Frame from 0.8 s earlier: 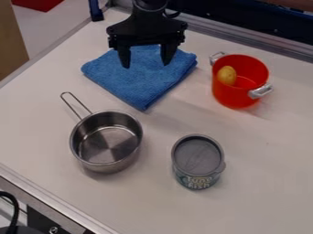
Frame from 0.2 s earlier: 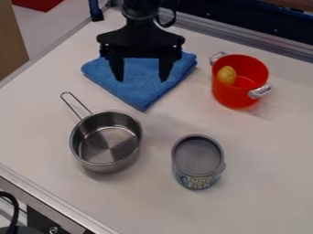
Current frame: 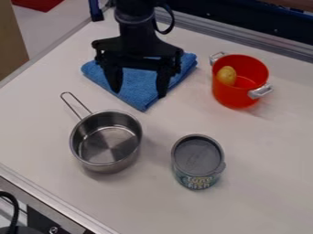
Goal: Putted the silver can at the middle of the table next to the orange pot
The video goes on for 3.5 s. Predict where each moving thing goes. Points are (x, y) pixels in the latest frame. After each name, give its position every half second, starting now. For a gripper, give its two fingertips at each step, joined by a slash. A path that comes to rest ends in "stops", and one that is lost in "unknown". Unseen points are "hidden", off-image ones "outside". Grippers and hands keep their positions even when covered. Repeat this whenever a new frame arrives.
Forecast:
silver tuna can: (198, 162) (198, 162) (199, 161) (203, 159) (206, 158) (220, 147) (234, 136) (246, 127)
black robot gripper: (116, 92)/(161, 98) (129, 134)/(166, 154) (142, 162)/(175, 190) (156, 169)/(189, 197) (169, 176)/(203, 204) (187, 164)/(223, 188) (204, 151)/(242, 171) (218, 141)/(257, 158)

